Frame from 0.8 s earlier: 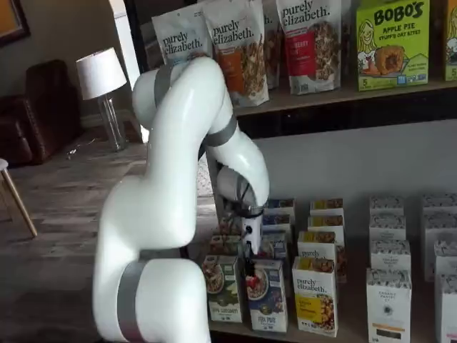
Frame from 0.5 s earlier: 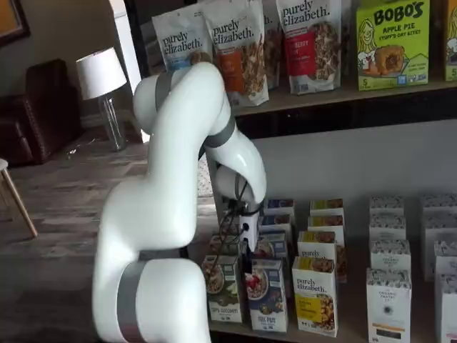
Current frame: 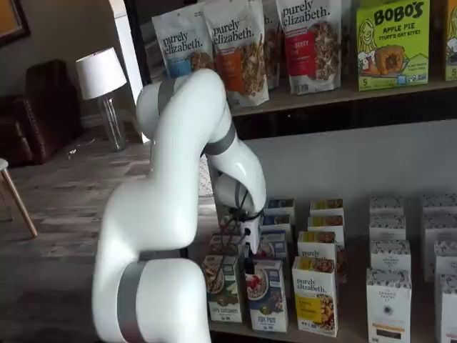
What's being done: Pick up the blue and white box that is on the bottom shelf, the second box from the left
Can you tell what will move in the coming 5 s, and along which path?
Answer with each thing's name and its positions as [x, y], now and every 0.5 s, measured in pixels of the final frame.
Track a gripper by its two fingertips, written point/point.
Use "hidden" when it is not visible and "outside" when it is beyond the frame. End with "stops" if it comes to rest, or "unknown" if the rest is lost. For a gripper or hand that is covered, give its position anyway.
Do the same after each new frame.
blue and white cereal box: [267, 295] [267, 295] [267, 295] [267, 295] [267, 295] [267, 295] [267, 295] [266, 295] [265, 296] [258, 299] [253, 301]
gripper: [250, 270]/[255, 248] [255, 272]/[260, 250] [260, 274]/[264, 253] [260, 278]/[264, 257] [260, 283]/[265, 263] [260, 282]/[264, 265] [260, 281]/[263, 266] [261, 279]/[263, 268] [259, 279]/[261, 268] [253, 282]/[256, 271] [244, 281]/[247, 270]

